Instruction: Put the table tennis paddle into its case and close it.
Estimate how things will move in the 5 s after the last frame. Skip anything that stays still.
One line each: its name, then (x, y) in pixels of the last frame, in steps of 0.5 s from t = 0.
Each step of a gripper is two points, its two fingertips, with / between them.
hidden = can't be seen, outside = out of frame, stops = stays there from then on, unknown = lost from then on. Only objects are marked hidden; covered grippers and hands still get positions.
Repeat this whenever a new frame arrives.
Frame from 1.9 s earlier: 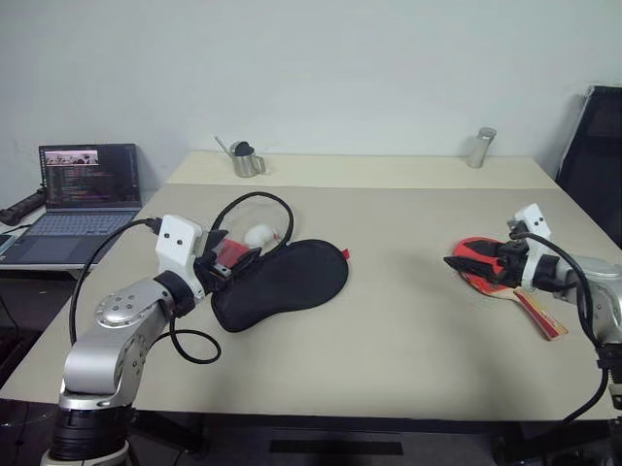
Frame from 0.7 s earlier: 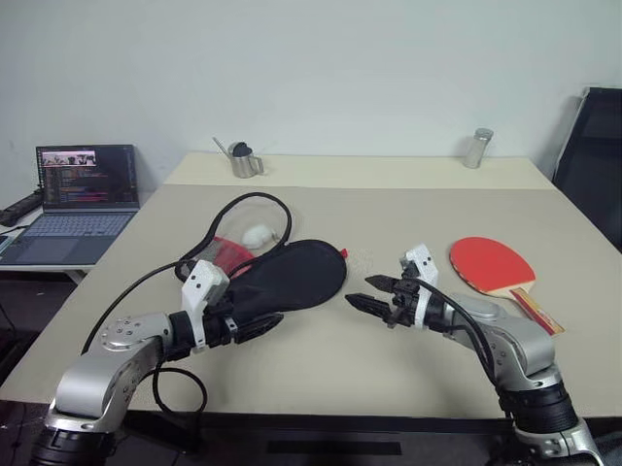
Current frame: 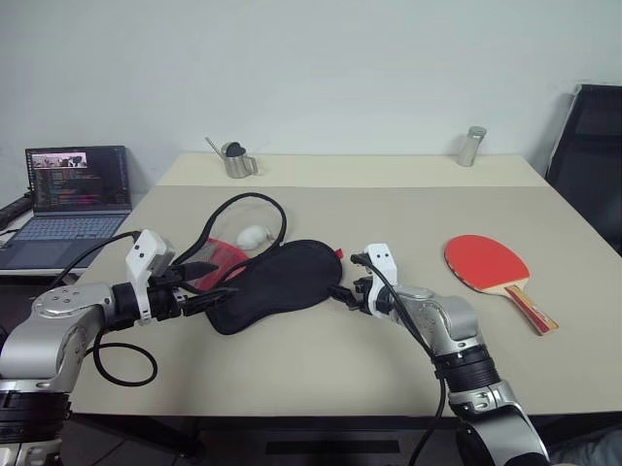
red and black paddle case: (261, 265) (261, 263) (260, 263) (295, 256) (314, 253) (317, 254) (319, 255) (322, 255) (321, 255) (326, 252) (335, 255)
white plush zipper charm: (253, 237) (253, 237) (253, 237) (261, 237) (271, 236) (273, 236) (275, 235) (277, 235) (277, 235) (279, 236) (286, 236)
left gripper: (219, 267)/(239, 290) (221, 265)/(242, 288) (225, 262)/(246, 286) (239, 267)/(260, 292) (250, 264)/(268, 290) (252, 259)/(270, 284) (254, 253)/(272, 278) (256, 249)/(274, 274) (255, 248)/(273, 273) (255, 248)/(274, 274) (261, 248)/(278, 274)
right gripper: (326, 289)/(351, 282) (301, 293)/(324, 287) (320, 285)/(326, 288) (368, 260)/(371, 263) (383, 244)/(386, 247) (377, 253)/(380, 256) (370, 262)/(375, 265) (364, 275)/(371, 279) (350, 286)/(357, 289) (373, 275)/(377, 278) (388, 274)/(392, 277)

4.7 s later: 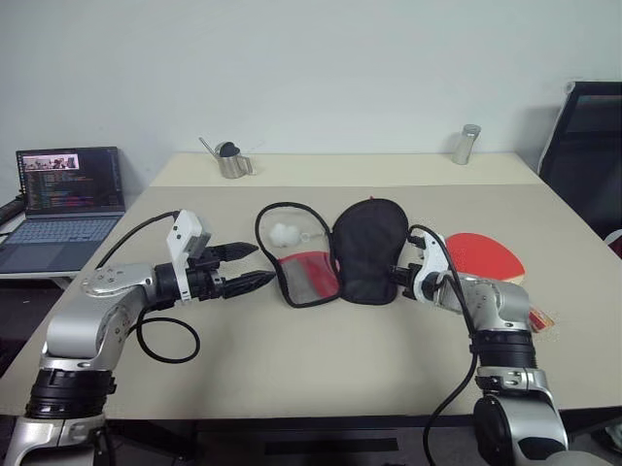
red and black paddle case: (333, 251) (337, 257) (340, 262) stops
red table tennis paddle: (491, 271) (491, 271) (491, 271) (491, 271) (494, 272) (491, 271) (488, 268) (483, 259) (440, 241) (386, 236) (377, 242)
left gripper: (259, 248)/(276, 274) (262, 249)/(280, 275) (265, 249)/(284, 276) (270, 249)/(288, 277) (311, 260)/(323, 295) (316, 256)/(327, 291) (312, 254)/(323, 288) (289, 249)/(303, 280) stops
right gripper: (386, 271)/(389, 274) (390, 276)/(394, 279) (395, 281)/(398, 283) (402, 257)/(424, 260) (476, 288)/(507, 279) (487, 291)/(513, 285) (491, 291)/(511, 288) (488, 284)/(501, 283) (444, 269)/(455, 268) (388, 266)/(399, 264) (377, 272)/(389, 269)

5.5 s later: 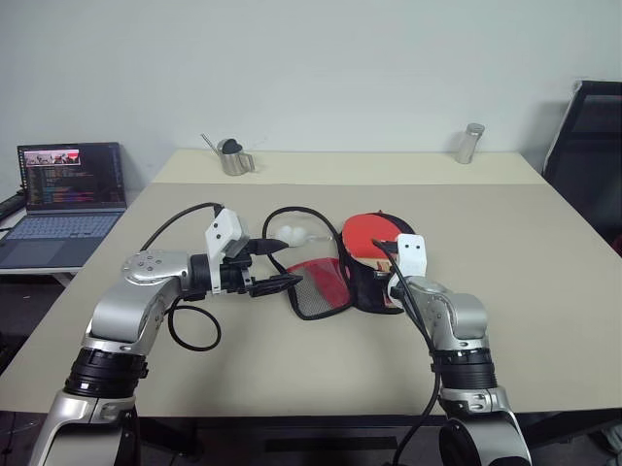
red and black paddle case: (340, 262) (340, 262) (341, 262) (343, 262) (343, 262) (343, 262) (353, 260) (387, 256) (388, 261) (386, 261) (378, 260)
red table tennis paddle: (376, 249) (378, 251) (380, 252) (381, 252) (381, 252) (381, 252) (383, 253) (390, 253) (390, 253) (388, 253) (379, 253)
white plush zipper charm: (292, 236) (292, 236) (292, 236) (292, 236) (292, 236) (294, 236) (294, 236) hidden hidden (305, 247) (298, 248)
left gripper: (289, 245)/(303, 278) (289, 245)/(303, 278) (288, 245)/(303, 278) (283, 245)/(299, 276) (260, 245)/(282, 268) (254, 244)/(277, 263) (289, 249)/(311, 268) (358, 227)/(377, 250) (336, 225)/(353, 250) (287, 228)/(300, 254) (281, 222)/(296, 248)
right gripper: (374, 278)/(388, 275) (374, 278)/(388, 276) (366, 274)/(390, 270) (360, 265)/(393, 257) (381, 257)/(408, 235) (397, 261)/(418, 233) (407, 265)/(426, 235) (428, 261)/(450, 235) (425, 258)/(451, 243) (407, 261)/(435, 257) (394, 269)/(417, 268)

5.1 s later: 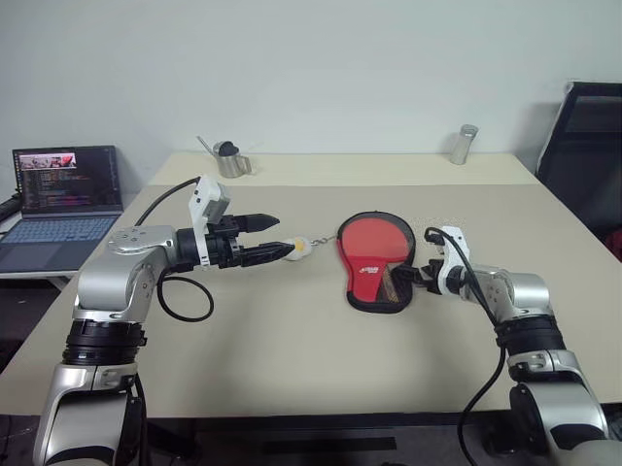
red and black paddle case: (376, 260) (369, 260) (363, 259) (360, 263) (350, 292) (341, 321) (343, 323) (345, 324) stops
red table tennis paddle: (377, 253) (369, 253) (363, 252) (361, 257) (351, 283) (341, 308) (343, 309) stops
left gripper: (280, 220)/(295, 247) (280, 220)/(295, 246) (280, 219)/(295, 246) (277, 234)/(293, 262) (280, 275)/(288, 309) (282, 316)/(283, 356) (279, 309)/(282, 349) (275, 301)/(279, 339) (270, 293)/(277, 329) (266, 258)/(284, 283) (276, 238)/(300, 254)
right gripper: (392, 271)/(414, 270) (382, 272)/(403, 270) (374, 271)/(389, 272) (371, 278)/(377, 281) (362, 308)/(368, 312) (354, 338)/(359, 343) (358, 331)/(369, 330) (361, 321)/(380, 312) (364, 312)/(392, 294) (336, 310)/(363, 289) (321, 309)/(350, 290)

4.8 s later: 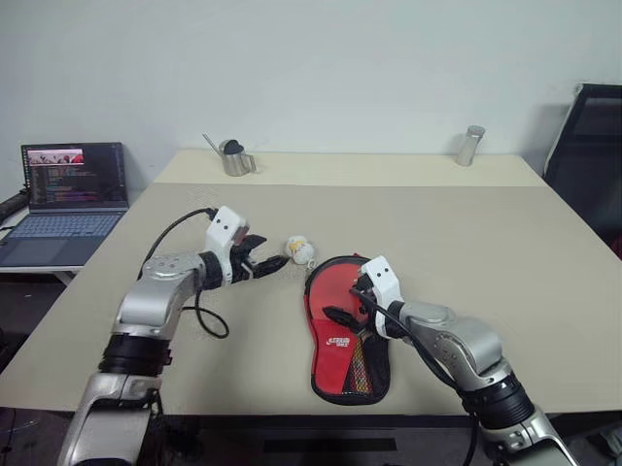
white plush zipper charm: (299, 249) (296, 249) (299, 250) (295, 254) (295, 250) (315, 238) (324, 223) hidden (365, 257) (359, 249) (328, 243)
left gripper: (266, 239)/(290, 258) (290, 236)/(315, 248) (299, 243)/(322, 255) (294, 248)/(308, 255) (294, 247)/(306, 252) (314, 238)/(325, 243) (326, 221)/(335, 226) (363, 234)/(371, 241) (364, 252)/(374, 259) (352, 245)/(371, 256) (308, 231)/(329, 247)

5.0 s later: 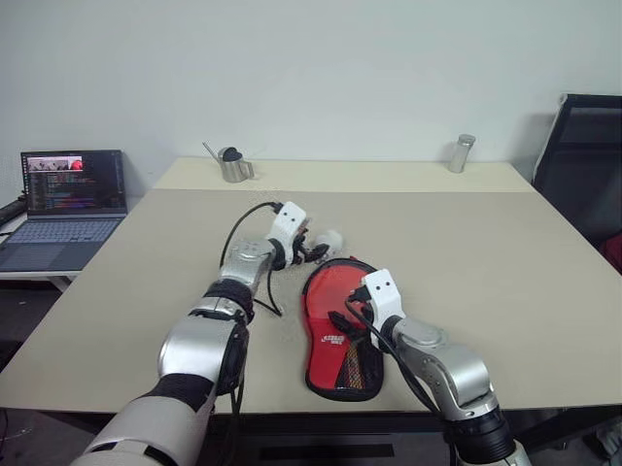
red and black paddle case: (347, 326) (347, 326) (347, 326) (347, 326) (344, 329) (333, 338) stops
red table tennis paddle: (348, 312) (348, 312) (348, 312) (347, 312) (344, 315) (334, 323) stops
left gripper: (308, 231)/(329, 247) (302, 244)/(321, 259) (291, 253)/(310, 269) (299, 252)/(313, 273) (296, 258)/(305, 284) (296, 266)/(301, 294) (296, 271)/(301, 298) (297, 272)/(302, 300) (296, 278)/(301, 306) stops
right gripper: (328, 313)/(352, 295) (334, 310)/(358, 291) (350, 297)/(377, 276) (353, 277)/(378, 266) (356, 275)/(373, 268) (360, 279)/(372, 277) (358, 282)/(371, 281) (357, 285)/(377, 274) (369, 282)/(391, 274) (360, 300)/(385, 294) (364, 304)/(388, 297)

